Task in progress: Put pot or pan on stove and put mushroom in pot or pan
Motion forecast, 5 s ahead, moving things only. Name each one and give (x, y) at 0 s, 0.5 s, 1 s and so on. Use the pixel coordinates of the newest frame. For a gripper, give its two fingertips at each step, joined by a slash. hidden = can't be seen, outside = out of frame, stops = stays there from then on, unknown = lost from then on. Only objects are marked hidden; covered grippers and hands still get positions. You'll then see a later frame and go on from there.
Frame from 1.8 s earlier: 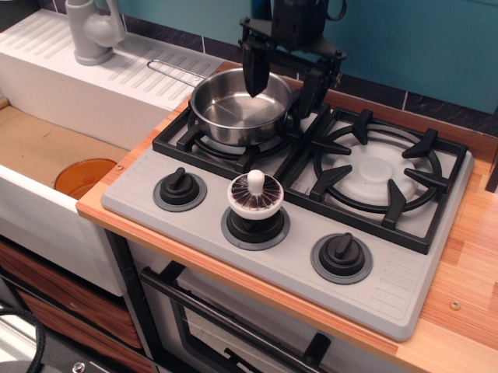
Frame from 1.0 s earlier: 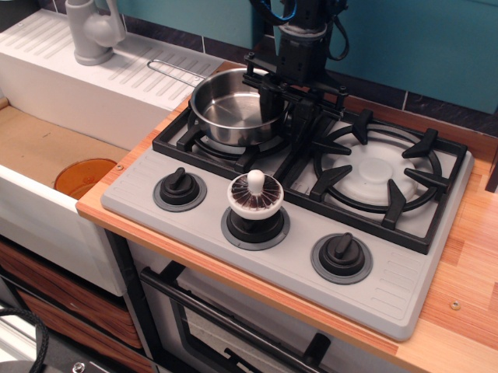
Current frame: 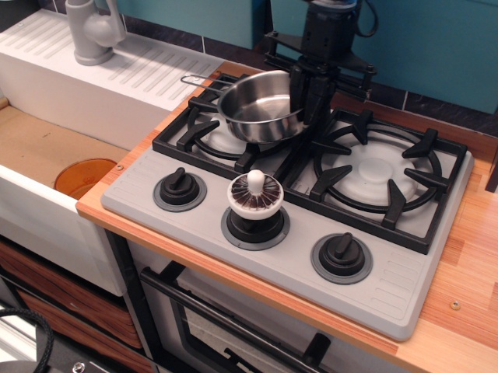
small steel pot: (267, 106) (295, 97) (359, 113) (377, 124) (375, 136) (374, 141) stops
black robot gripper: (296, 117)/(307, 124) (333, 110)/(344, 117) (401, 129)/(416, 140) (417, 143)/(433, 153) (409, 149)/(426, 161) (382, 141)/(435, 171) (325, 95)/(380, 125) (255, 66)/(306, 96) (211, 70)/(261, 100) (210, 96)/(264, 128) (209, 121)/(267, 155)

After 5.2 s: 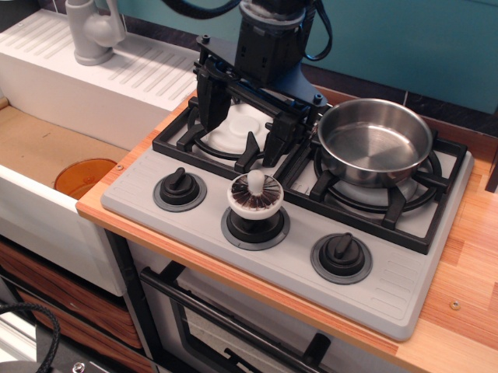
white toy mushroom: (255, 196) (255, 196) (255, 196) (256, 198) (261, 207) (257, 211) (277, 182) (311, 157) (351, 137) (354, 146) (356, 152)
black robot gripper: (209, 131)/(268, 166) (216, 155)/(277, 189) (223, 178)/(285, 211) (222, 196)/(285, 228) (229, 199)/(289, 230) (227, 204)/(285, 233) (243, 178)/(307, 209) (276, 153)/(341, 181) (318, 133)/(380, 155) (314, 135)/(379, 159) (312, 137)/(379, 162)

